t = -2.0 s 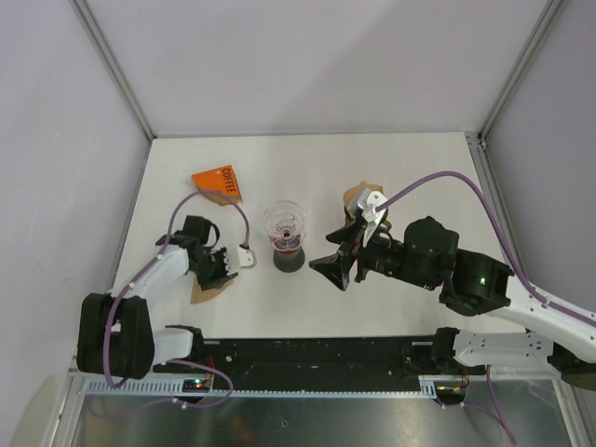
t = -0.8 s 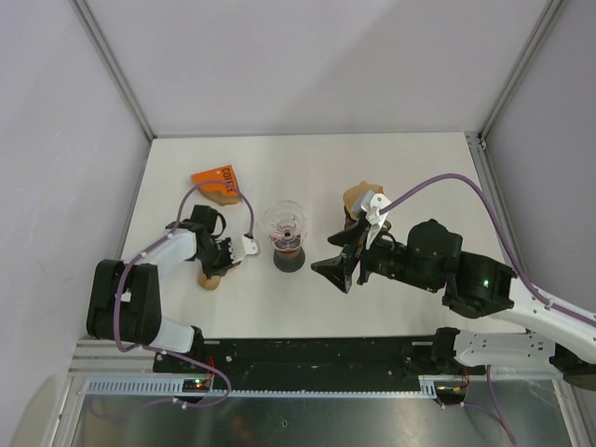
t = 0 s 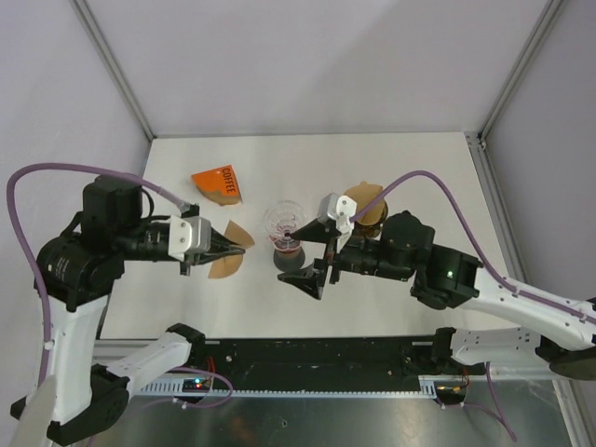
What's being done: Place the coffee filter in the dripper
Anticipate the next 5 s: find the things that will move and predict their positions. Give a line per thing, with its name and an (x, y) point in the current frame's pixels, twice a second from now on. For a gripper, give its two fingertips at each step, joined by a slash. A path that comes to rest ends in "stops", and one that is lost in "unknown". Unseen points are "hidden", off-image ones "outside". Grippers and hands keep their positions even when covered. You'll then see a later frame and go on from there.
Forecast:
brown paper coffee filter: (229, 250) (229, 260) (233, 270) (261, 267) (261, 281) (261, 282) (261, 282) (261, 285) stops
robot's left gripper: (247, 249)/(247, 249) (248, 265)/(248, 265) (249, 261)/(248, 274) (234, 249)/(236, 274) (243, 257)/(243, 274) (245, 267)/(245, 267) (246, 271)/(246, 271) (244, 266)/(244, 266) (246, 273)/(246, 273) (245, 279)/(245, 280) (245, 283)/(245, 285)
robot's right gripper: (278, 274)/(290, 235) (255, 270)/(256, 244) (241, 259)/(241, 259) (265, 256)/(265, 256) (258, 270)/(258, 270) (257, 272)/(257, 272) (257, 273)/(257, 273) (256, 277)/(256, 277) (256, 280)/(256, 280) (257, 276)/(257, 276) (257, 275)/(257, 275)

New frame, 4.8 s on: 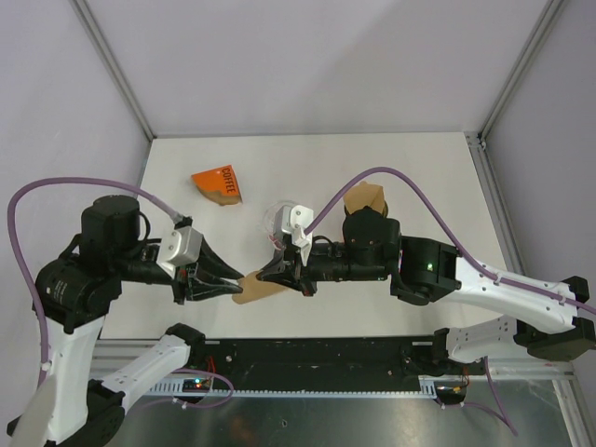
brown paper coffee filter: (259, 287) (261, 287) (261, 288) (261, 292) (261, 293) (262, 293) (262, 295) (266, 295) (269, 287) (263, 275) (257, 269)
robot's left gripper: (245, 279)/(244, 288) (244, 276)/(244, 276) (244, 272)/(244, 272) (243, 274)/(243, 274) (244, 279)/(244, 281) (246, 283)/(245, 285) (246, 285)/(245, 289) (246, 284)/(246, 284) (247, 259)/(244, 300) (252, 276)/(252, 277) (248, 272)/(248, 272)
robot's right gripper: (257, 275)/(257, 275) (257, 275)/(257, 275) (257, 276)/(257, 276) (257, 277)/(257, 277) (257, 275)/(257, 275) (257, 274)/(257, 274) (258, 274)/(258, 274) (259, 279)/(259, 279) (286, 275)/(286, 275) (264, 267)/(264, 267) (277, 294)/(286, 252)

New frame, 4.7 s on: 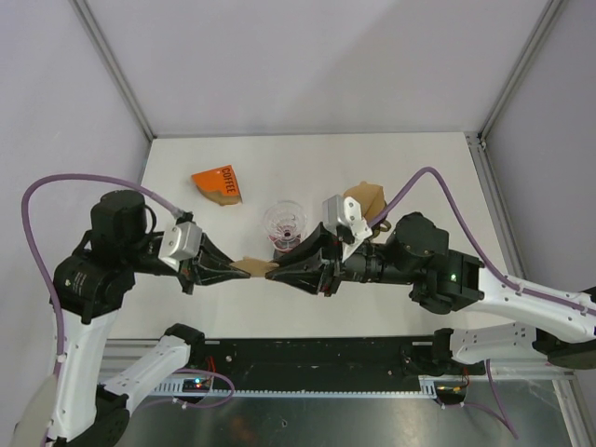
brown paper coffee filter: (259, 268) (254, 269) (250, 270) (248, 273) (251, 275) (250, 269) (248, 269) (247, 270) (248, 269) (242, 270) (244, 264)
robot's left gripper: (251, 273)/(251, 273) (244, 273)/(244, 273) (241, 275)/(241, 275) (241, 275)/(241, 275) (240, 276)/(240, 276) (238, 274)/(238, 274) stops
robot's right gripper: (265, 272)/(266, 265) (261, 292)/(272, 251) (242, 268)/(248, 252) (245, 270)/(246, 265) (243, 265)/(243, 265) (242, 251)/(242, 251) (238, 258)/(239, 254) (236, 261)/(239, 253) (236, 256)/(236, 256) (228, 280)/(228, 280) (235, 272)/(235, 272)

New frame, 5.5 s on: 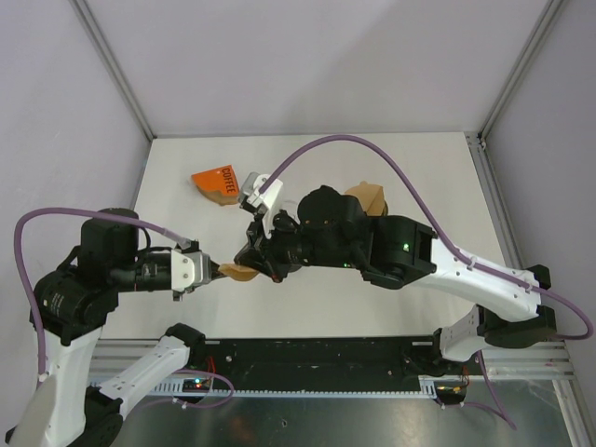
brown paper coffee filter: (242, 271) (243, 267) (244, 262) (240, 261) stops
robot's left gripper: (234, 272)/(234, 272) (232, 260)/(234, 281) (226, 254)/(227, 287) (235, 252)/(235, 284) (238, 262)/(236, 288) (237, 259)/(235, 288) (238, 261)/(236, 284) (237, 258)/(235, 285) (233, 253)/(233, 283) (238, 259)/(236, 280) (238, 261)/(237, 282)
robot's right gripper: (235, 258)/(235, 258) (241, 256)/(241, 256) (243, 247)/(243, 247) (241, 247)/(241, 247) stops

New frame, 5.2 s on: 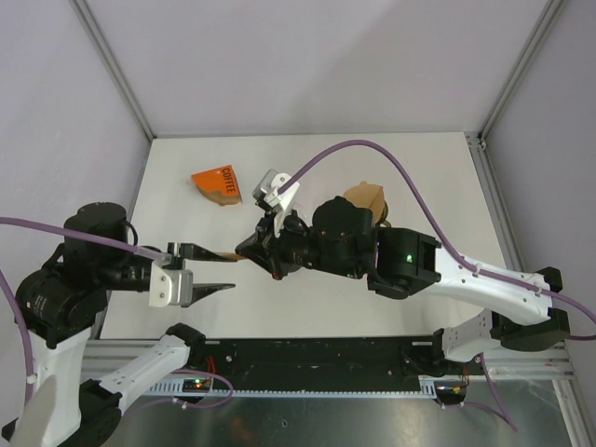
brown paper coffee filter: (238, 258) (242, 249) (240, 249) (235, 254) (233, 250) (237, 250) (242, 261) (238, 264) (235, 257) (242, 234) (261, 182)
robot's left gripper: (238, 262)/(237, 283) (239, 262)/(237, 282) (238, 257)/(236, 281) (236, 255)/(236, 275) (239, 266)/(239, 266) (237, 261)/(237, 261) (239, 262)/(239, 262) (239, 266)/(239, 266) (239, 267)/(239, 267) (239, 270)/(238, 283) (213, 192)/(239, 227)
robot's right gripper: (237, 248)/(237, 248) (236, 247)/(236, 247) (233, 248)/(233, 248) (230, 245)/(230, 245) (233, 240)/(233, 240) (242, 240)/(242, 240) (239, 247)/(249, 235) (236, 259)/(243, 249) (242, 263)/(243, 262) (257, 232)/(257, 232) (271, 192)/(271, 192)

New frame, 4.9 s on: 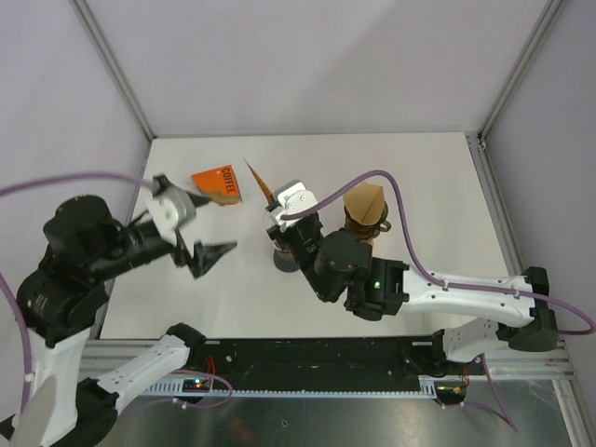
brown paper coffee filter: (262, 184) (256, 175) (253, 179) (249, 185) (244, 186) (234, 177) (229, 179) (225, 185) (230, 186) (234, 187) (239, 189)
robot's left gripper: (215, 200)/(237, 239) (224, 168)/(250, 172) (230, 178)/(245, 178) (236, 188)/(247, 186) (242, 191)/(242, 191) (235, 182)/(235, 182) (223, 175)/(223, 175) (214, 169)/(214, 169) (216, 171)/(216, 171) (218, 173)/(218, 173) (221, 176)/(221, 176)
robot's right gripper: (272, 195)/(272, 195) (260, 191)/(260, 191) (261, 190)/(261, 190) (248, 195)/(248, 195) (253, 196)/(253, 196) (236, 193)/(254, 180) (232, 184)/(249, 173) (248, 174)/(248, 174) (244, 179)/(263, 167) (249, 181)/(251, 180) (258, 182)/(269, 176)

